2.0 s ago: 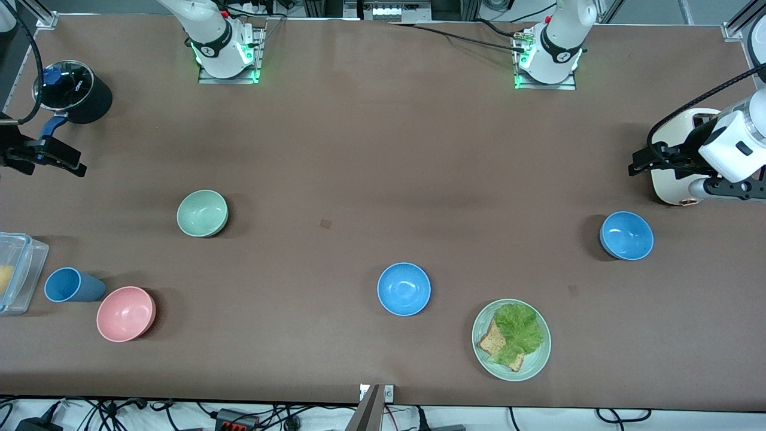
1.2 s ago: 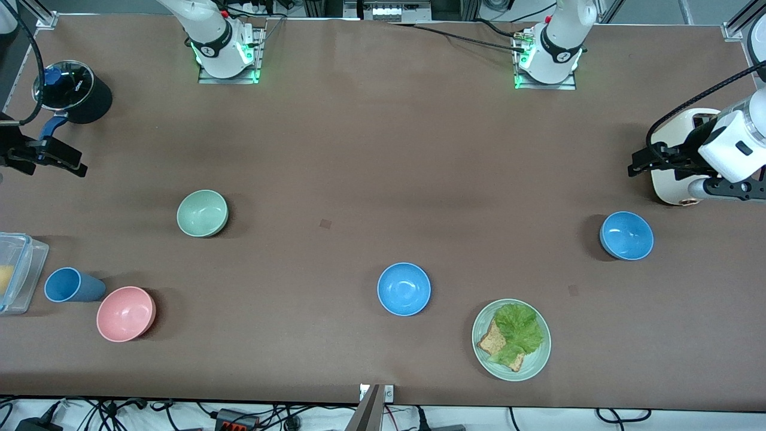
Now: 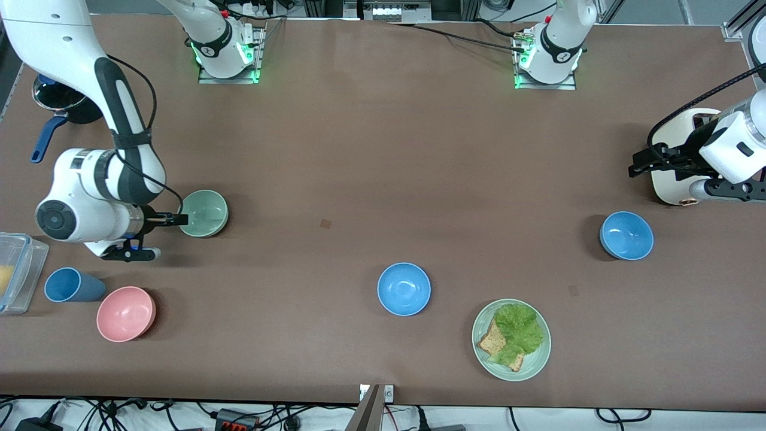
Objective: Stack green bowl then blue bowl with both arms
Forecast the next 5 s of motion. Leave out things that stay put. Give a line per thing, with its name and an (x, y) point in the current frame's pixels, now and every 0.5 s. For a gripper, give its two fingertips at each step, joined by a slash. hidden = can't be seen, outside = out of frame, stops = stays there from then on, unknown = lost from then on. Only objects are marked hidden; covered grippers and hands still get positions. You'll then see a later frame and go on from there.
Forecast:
green bowl: (202, 213) (202, 213) (207, 213) (238, 214) (320, 191) (370, 178) (383, 180) stops
robot's left gripper: (631, 173)/(674, 177) (636, 175)/(681, 177) (637, 175)/(682, 178) (638, 175)/(683, 178) (636, 177)/(681, 179) (635, 179)/(679, 181) (636, 204)/(676, 204) (634, 237)/(672, 237) (644, 244)/(680, 249) (655, 240)/(688, 250) (645, 239)/(676, 250)
robot's right gripper: (151, 219)/(183, 219) (168, 216)/(193, 216) (186, 214)/(190, 214) (217, 217)/(218, 217) (297, 197)/(298, 196) (346, 184)/(348, 184) (364, 184)/(367, 183) (349, 196)/(374, 192) (254, 204)/(292, 205) (138, 221)/(177, 224) (85, 206)/(127, 212)

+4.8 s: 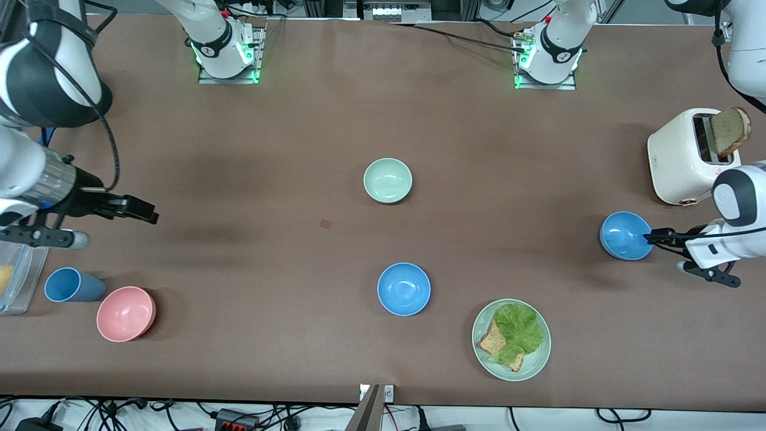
blue bowl: (626, 236) (626, 236) (626, 236) (621, 232) (617, 228) (612, 223) (562, 214) (512, 206) (470, 196) (427, 187) (402, 180)
robot's left gripper: (651, 241)/(683, 252) (639, 235)/(669, 246) (637, 234)/(659, 241) (642, 237)/(649, 239) (638, 237)/(639, 238) (630, 231)/(632, 232) (598, 219)/(599, 219) (534, 206)/(535, 206) (465, 195)/(466, 195) (432, 183)/(434, 183) (414, 170)/(416, 170)
robot's right gripper: (114, 215)/(153, 219) (52, 198)/(94, 205) (25, 184)/(72, 187) (37, 168)/(83, 171) (50, 160)/(95, 162) (49, 160)/(95, 162) (50, 160)/(95, 162) (46, 159)/(91, 162) (53, 156)/(99, 158) stops

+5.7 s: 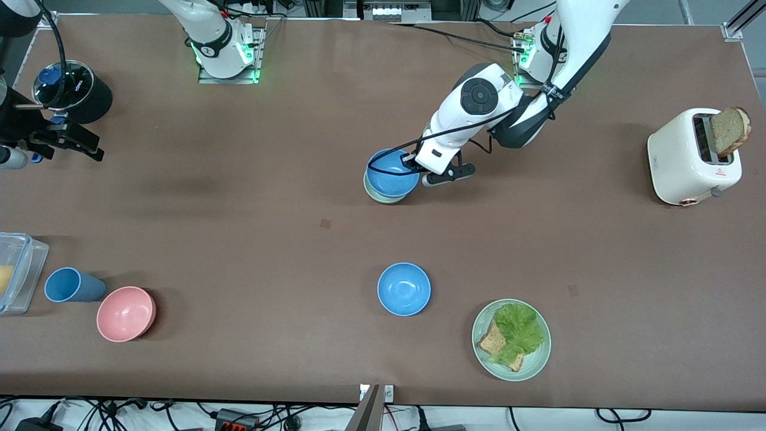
robot's left gripper: (412, 168)/(414, 168) (412, 167)/(413, 167) (412, 169)/(414, 169) (411, 170)/(413, 169) (410, 172)/(412, 172) (408, 175)/(414, 174) (412, 180)/(419, 179) (417, 183)/(425, 181) (424, 196)/(438, 193) (441, 212)/(473, 208) (484, 224)/(522, 228)

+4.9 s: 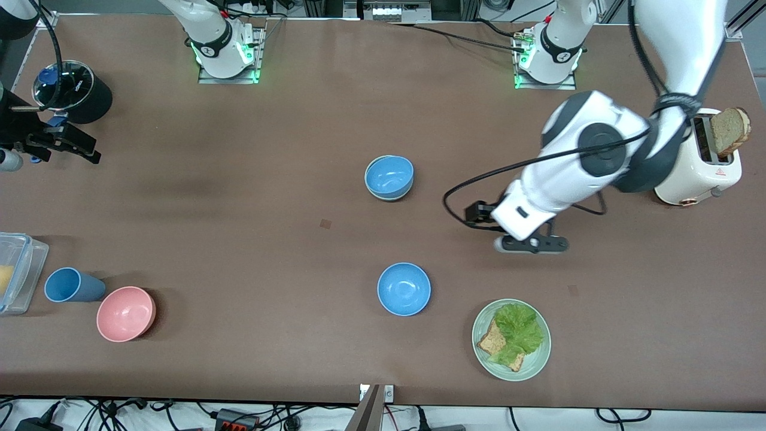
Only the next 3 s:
robot's left gripper: (472, 222)/(510, 224) (543, 213)/(586, 218) (609, 211)/(654, 208) (623, 198)/(667, 195) (622, 195)/(669, 194) (616, 187)/(664, 187) (612, 187)/(658, 187)

